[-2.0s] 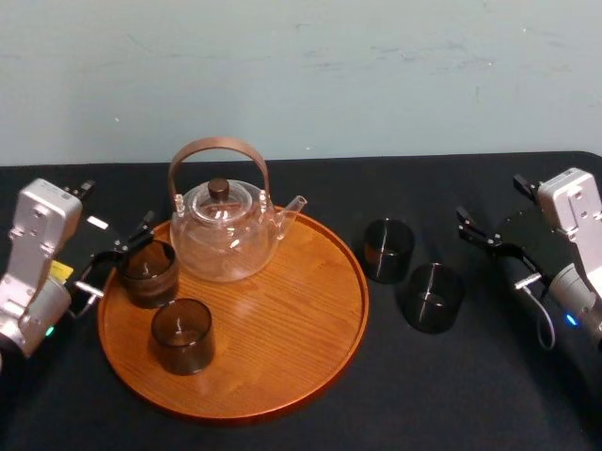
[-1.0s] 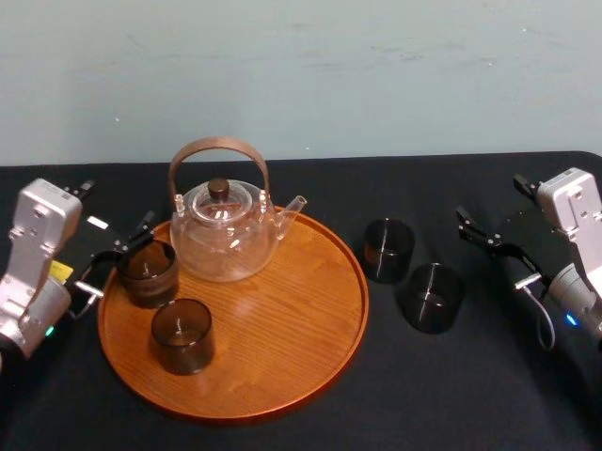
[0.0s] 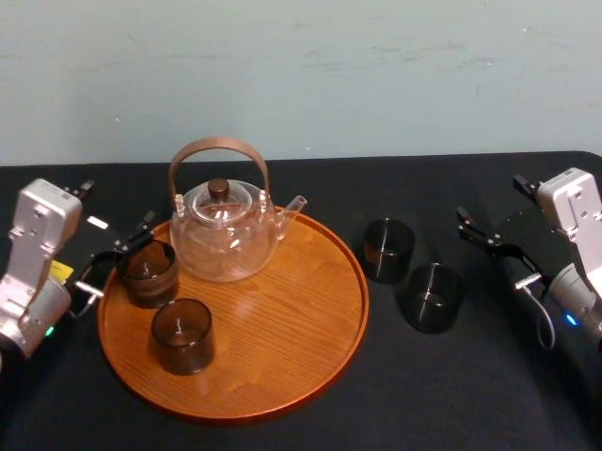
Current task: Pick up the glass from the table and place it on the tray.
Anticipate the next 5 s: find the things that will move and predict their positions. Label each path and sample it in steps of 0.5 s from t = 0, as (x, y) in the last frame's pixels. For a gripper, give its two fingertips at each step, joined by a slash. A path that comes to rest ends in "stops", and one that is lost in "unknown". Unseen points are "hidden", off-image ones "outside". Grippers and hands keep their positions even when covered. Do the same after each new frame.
robot's right gripper: (463, 207)/(516, 179) (463, 207)/(516, 179) (468, 217)/(521, 190) (455, 264)/(504, 231) (444, 306)/(491, 269) (445, 313)/(490, 281) (439, 300)/(483, 270) (425, 300)/(467, 272) (415, 299)/(456, 272) (408, 294)/(448, 267) (402, 291)/(442, 264)

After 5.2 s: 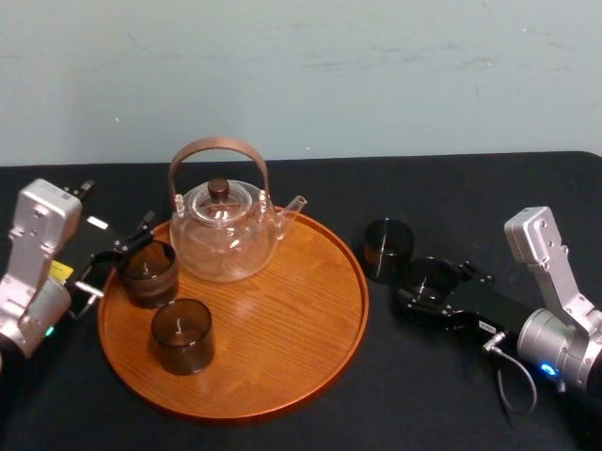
smoky glass cup: (427, 291) (429, 290) (417, 290) (380, 306) (350, 312) (320, 317) (297, 326) (287, 333) (286, 337) (285, 340) (284, 341)
robot's right gripper: (402, 291)/(442, 265) (404, 290)/(441, 266) (389, 295)/(424, 265) (351, 317)/(383, 280) (321, 321)/(352, 282) (291, 326)/(321, 286) (267, 337)/(298, 296) (259, 345)/(288, 304) (258, 350)/(287, 310) (258, 351)/(288, 309) (260, 343)/(292, 299)

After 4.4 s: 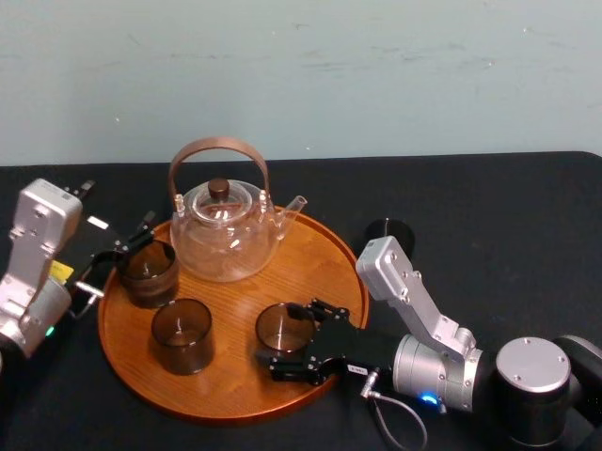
robot's right gripper: (258, 350)/(287, 309) (258, 348)/(291, 304) (271, 310)/(306, 264) (303, 297)/(338, 253) (372, 268)/(411, 235) (427, 249)/(470, 225) (426, 252)/(469, 228) (423, 259)/(466, 236) (418, 259)/(460, 236) (397, 258)/(437, 234) (381, 258)/(420, 233)

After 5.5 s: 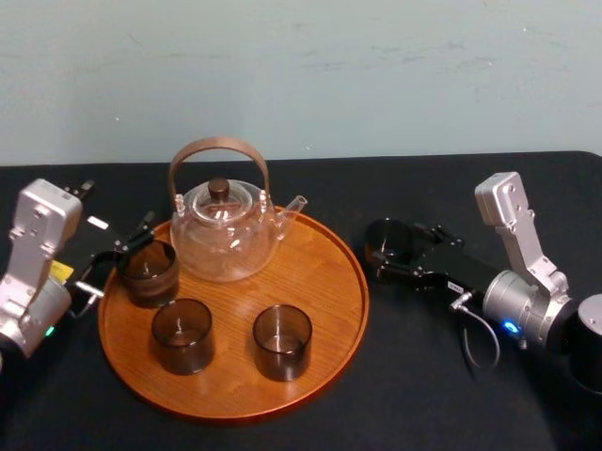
smoky glass cup: (388, 251) (388, 251) (388, 250) (389, 250) (389, 249) (389, 249) (392, 244) (377, 240) (356, 243) (333, 253) (325, 259)
robot's right gripper: (376, 253)/(415, 228) (370, 251)/(408, 227) (367, 250)/(405, 226) (368, 250)/(406, 226) (369, 248)/(404, 226) (369, 248)/(404, 226) (373, 243)/(408, 220) (364, 236)/(398, 210) (336, 246)/(369, 218) (309, 257)/(341, 227) (306, 264)/(338, 233)

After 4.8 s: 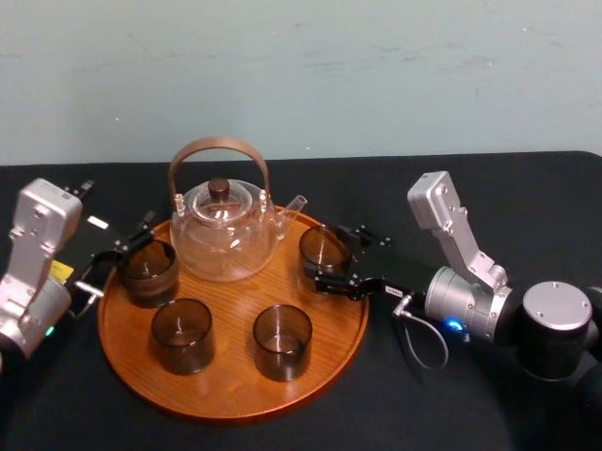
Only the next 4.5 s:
robot's right gripper: (306, 263)/(337, 232) (306, 265)/(337, 234) (306, 265)/(338, 234) (306, 267)/(340, 232) (306, 267)/(340, 232) (310, 254)/(345, 218) (322, 227)/(360, 190) (369, 203)/(411, 170) (430, 194)/(476, 168) (442, 202)/(489, 179)

